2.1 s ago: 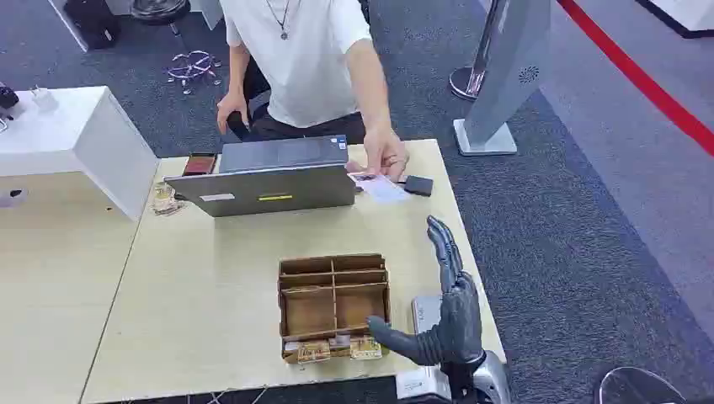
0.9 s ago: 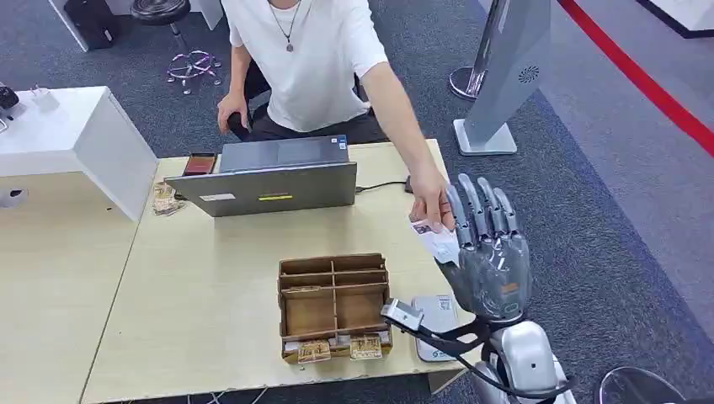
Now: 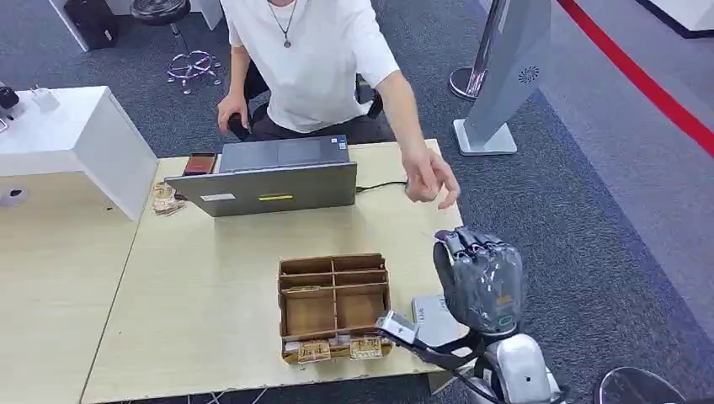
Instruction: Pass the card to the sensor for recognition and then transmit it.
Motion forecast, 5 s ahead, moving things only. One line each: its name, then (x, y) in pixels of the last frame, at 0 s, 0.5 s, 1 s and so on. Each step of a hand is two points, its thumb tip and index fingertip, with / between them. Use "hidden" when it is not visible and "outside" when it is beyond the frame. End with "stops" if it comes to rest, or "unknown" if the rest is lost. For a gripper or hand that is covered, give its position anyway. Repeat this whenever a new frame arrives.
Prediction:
white ID card: (460, 241) (425, 266) (431, 283) (437, 301) (448, 308) (450, 312) (449, 317) (449, 316) (449, 315) (448, 313) (451, 306)
robot hand: (440, 243)/(441, 234) (430, 269)/(433, 260) (436, 286)/(443, 277) (442, 304)/(454, 295) (454, 310)/(464, 302) (456, 315)/(466, 308) (455, 319)/(466, 312) (453, 319)/(464, 311) (454, 319)/(465, 311) (453, 315)/(463, 307) (454, 310)/(464, 301)
human hand on the left: (247, 125)/(224, 133) (229, 133)/(207, 142) (229, 135)/(203, 146) (230, 137)/(199, 151) (225, 137)/(195, 151) (211, 115)/(189, 121) (212, 97)/(200, 94) (249, 137)/(236, 138) (255, 128)/(246, 123) (260, 128)/(253, 123) (271, 137)/(265, 132)
human hand on the right: (431, 195)/(442, 206) (325, 106)/(327, 116) (320, 103)/(322, 112) (315, 99)/(318, 108) (294, 111)/(299, 120) (304, 116)/(307, 127) (323, 120)/(323, 133) (302, 122)/(305, 133) stops

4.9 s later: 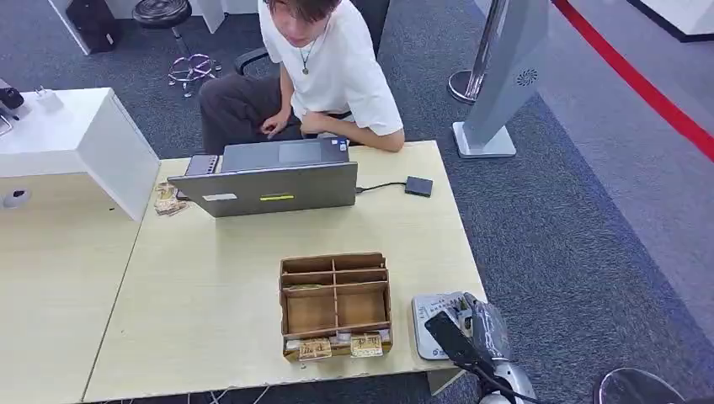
white ID card: (448, 309) (460, 295) (455, 269) (432, 227) (387, 166) (302, 107) (279, 108) (276, 118) (266, 123) (250, 118) (254, 123)
robot hand: (452, 312)/(462, 304) (462, 298)/(472, 291) (459, 273)/(466, 268) (433, 232)/(438, 224) (389, 173)/(384, 163) (362, 194)/(372, 133) (358, 225)/(373, 152) (355, 257)/(368, 182) (358, 287)/(354, 214) (367, 295)/(353, 229) (376, 298)/(358, 238)
human hand on the left: (269, 137)/(263, 132) (278, 137)/(273, 133) (287, 90)/(287, 98) (338, 136)/(337, 158) (377, 164)/(378, 176) (299, 103)/(305, 119) (270, 106)/(273, 114) (271, 113)/(269, 123) (268, 117)/(264, 129) (248, 115)/(252, 125) (250, 120)/(256, 129)
human hand on the right: (301, 121)/(303, 134) (303, 121)/(307, 133) (312, 118)/(316, 133) (321, 118)/(322, 132) (324, 119)/(324, 133) (308, 120)/(306, 135) (297, 108)/(293, 123) (296, 109)/(299, 127) (301, 114)/(300, 129) stops

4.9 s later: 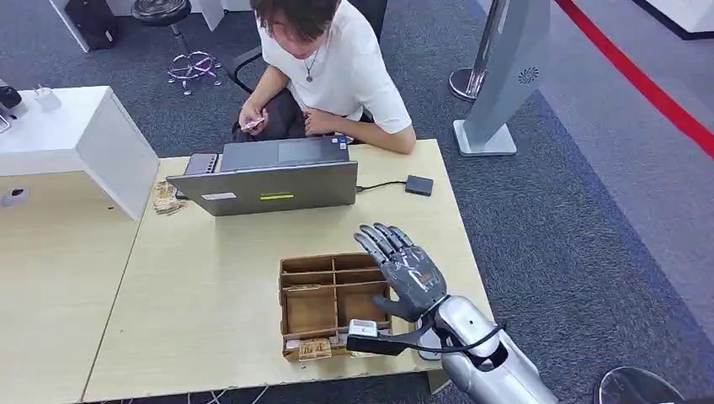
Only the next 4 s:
white ID card: (252, 123) (261, 123) (272, 114) (261, 114) (259, 122) (297, 114) stops
yellow printed card: (363, 285) (363, 285) (368, 283) (374, 276) (375, 262) (371, 246) (354, 202) (314, 174) (286, 128)
robot hand: (376, 299)/(357, 235) (377, 294)/(360, 249) (379, 289)/(373, 271) (385, 282)/(380, 268) (388, 271)/(385, 258) (386, 258)/(384, 242) (367, 211)/(365, 199) (350, 212)/(354, 167) (342, 228)/(369, 156)
human hand on the left: (249, 119)/(255, 128) (255, 121)/(259, 132) (266, 116)/(268, 125) (258, 115)/(262, 124) (262, 118)/(267, 127) (286, 95)/(280, 114) (318, 154)/(306, 200) (304, 152)/(291, 177) (282, 122)/(276, 134)
human hand on the right: (303, 114)/(303, 129) (308, 115)/(307, 129) (306, 116)/(306, 131) (307, 115)/(307, 131) (289, 109)/(295, 127) (292, 110)/(287, 122) stops

